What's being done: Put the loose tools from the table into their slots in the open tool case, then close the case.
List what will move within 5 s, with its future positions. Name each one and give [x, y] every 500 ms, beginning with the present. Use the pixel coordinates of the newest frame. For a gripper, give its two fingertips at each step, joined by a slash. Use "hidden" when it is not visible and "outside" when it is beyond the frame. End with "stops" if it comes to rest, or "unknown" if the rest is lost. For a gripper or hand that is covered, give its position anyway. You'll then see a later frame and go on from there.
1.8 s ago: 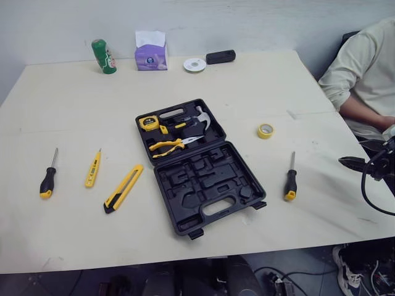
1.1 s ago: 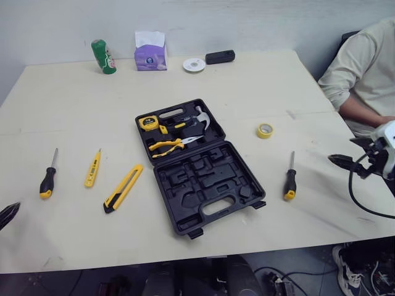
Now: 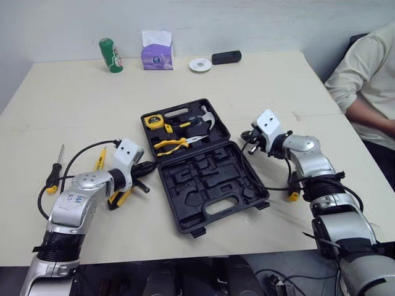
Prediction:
black plastic tool case: [201, 167] [202, 170] [206, 178] [207, 180] [209, 183] stops
black and yellow screwdriver: [56, 172] [57, 171] [60, 170] [63, 168] [62, 168] [60, 168] [60, 169] [58, 170] [57, 170] [58, 169] [65, 159]
left gripper: [154, 163]/[157, 165] [156, 163]/[159, 166] [160, 165]/[162, 168] [163, 164]/[164, 167] [156, 162]/[158, 165] [98, 168]/[108, 171] [22, 179]/[45, 184] outside outside [23, 180]/[50, 180] [44, 166]/[63, 168]
right gripper: [243, 133]/[240, 136] [235, 142]/[233, 144] [243, 160]/[242, 163] [245, 164]/[244, 167] [254, 166]/[253, 169] [298, 164]/[290, 173] [363, 160]/[343, 178] [356, 153]/[336, 173] [304, 139]/[289, 163] [260, 129]/[249, 156] [245, 128]/[237, 158]

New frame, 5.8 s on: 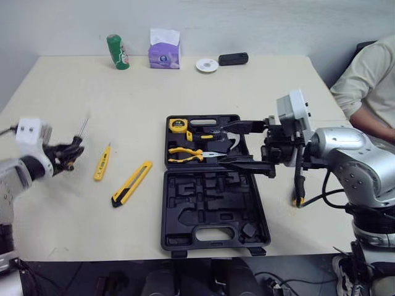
black and yellow screwdriver: [77, 143] [169, 160] [196, 173] [200, 176] [202, 176] [202, 177] [201, 178] [200, 179] stops
left gripper: [77, 145]/[84, 149] [168, 159]/[169, 165] [197, 171]/[196, 177] [203, 174]/[201, 180] [205, 173]/[202, 179] [203, 169]/[202, 174] [203, 170]/[203, 174] [204, 175]/[203, 179] [195, 173]/[195, 177] [137, 164]/[144, 171] [41, 168]/[65, 178]
right gripper: [221, 128]/[217, 162] [248, 149]/[240, 180] [264, 167]/[253, 197] [265, 167]/[253, 195] [262, 167]/[251, 195] [260, 166]/[248, 195] [257, 166]/[245, 194] [256, 166]/[244, 194] [258, 168]/[245, 195] [292, 171]/[277, 193] [360, 177]/[340, 193]

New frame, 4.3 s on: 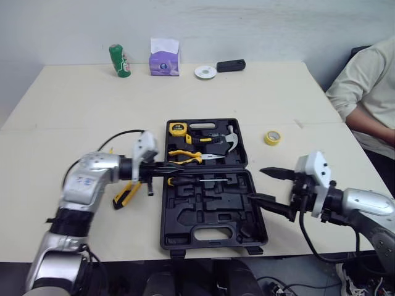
black and yellow screwdriver: [296, 186] [301, 186] [300, 186] [299, 185] [298, 184] [284, 177] [267, 168] [250, 158] [230, 175] [217, 188] [219, 188]
left gripper: [184, 166]/[184, 170] [65, 162]/[85, 172] [5, 176]/[34, 186] [96, 167]/[111, 189] [186, 158]/[189, 191] [196, 162]/[197, 195] [187, 168]/[188, 198] [177, 174]/[178, 202] [165, 177]/[168, 206] [161, 178]/[165, 208] [169, 177]/[172, 209]
right gripper: [259, 170]/[247, 196] [340, 171]/[322, 189] [391, 184]/[367, 198] [354, 186]/[330, 191] [318, 188]/[294, 185] [295, 180]/[276, 179] [275, 170]/[263, 174] [256, 159]/[250, 169] [236, 174]/[233, 185] [225, 186]/[223, 197] [226, 185]/[225, 197]

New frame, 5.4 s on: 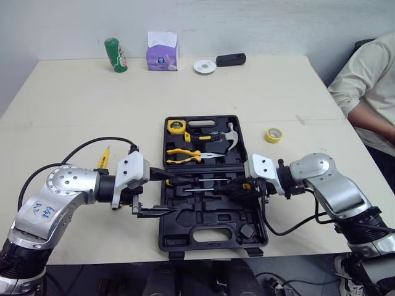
yellow voltage tester pen: [102, 165] [102, 166] [102, 166] [104, 166] hidden [102, 166] [99, 168] [99, 168] [103, 166] [107, 163] [129, 172]
left gripper: [176, 176]/[178, 209] [182, 176]/[184, 209] [189, 176]/[190, 208] [190, 174]/[190, 206] [161, 162]/[171, 188] [57, 181]/[80, 192] [42, 185]/[68, 193] [57, 181]/[81, 188] [78, 174]/[95, 179] [98, 166]/[108, 170] [125, 172]/[131, 176]
right gripper: [227, 184]/[227, 196] [220, 185]/[220, 194] [214, 185]/[213, 191] [211, 186]/[209, 190] [238, 164]/[233, 180] [318, 151]/[300, 167] [338, 146]/[316, 162] [320, 144]/[301, 164] [273, 144]/[259, 171] [225, 144]/[218, 178] [213, 155]/[210, 192]

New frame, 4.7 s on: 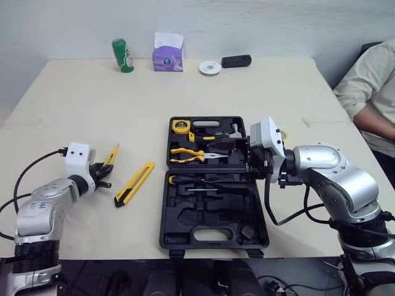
yellow voltage tester pen: [109, 162] [142, 178] [175, 194] [190, 200] [193, 199] stops
left gripper: [106, 163]/[114, 166] [137, 177]/[142, 182] [167, 191]/[170, 198] [183, 195]/[184, 207] [190, 191]/[188, 211] [197, 186]/[193, 212] [200, 183]/[197, 202] [197, 191]/[196, 198] [198, 195]/[197, 199] [191, 193]/[192, 202] [132, 183]/[143, 192]
right gripper: [206, 144]/[201, 181] [218, 163]/[216, 200] [230, 182]/[231, 219] [235, 190]/[236, 225] [235, 189]/[235, 223] [235, 189]/[235, 222] [236, 189]/[235, 222] [237, 187]/[235, 220] [238, 187]/[237, 220] [254, 179]/[246, 209] [302, 176]/[286, 199]

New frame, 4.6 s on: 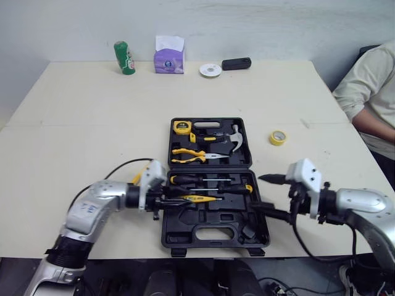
yellow utility knife: [135, 184] [133, 185] [131, 187] [132, 187] [135, 186] [135, 182] [173, 195] [203, 209] [209, 214] [212, 216] [213, 216]
left gripper: [189, 192]/[191, 202] [118, 181]/[131, 189] [46, 169]/[71, 176] [90, 174]/[110, 188] [121, 181]/[139, 195] [127, 179]/[139, 190] [164, 191]/[169, 204] [194, 201]/[195, 221] [205, 206]/[203, 230] [215, 209]/[212, 222] [217, 213]/[215, 217]
right gripper: [257, 177]/[249, 206] [313, 175]/[295, 197] [368, 174]/[342, 188] [312, 166]/[295, 189] [250, 170]/[244, 204] [237, 172]/[235, 208] [252, 186]/[247, 219] [265, 198]/[258, 229] [269, 201]/[261, 233] [270, 202]/[261, 234] [266, 202]/[259, 235]

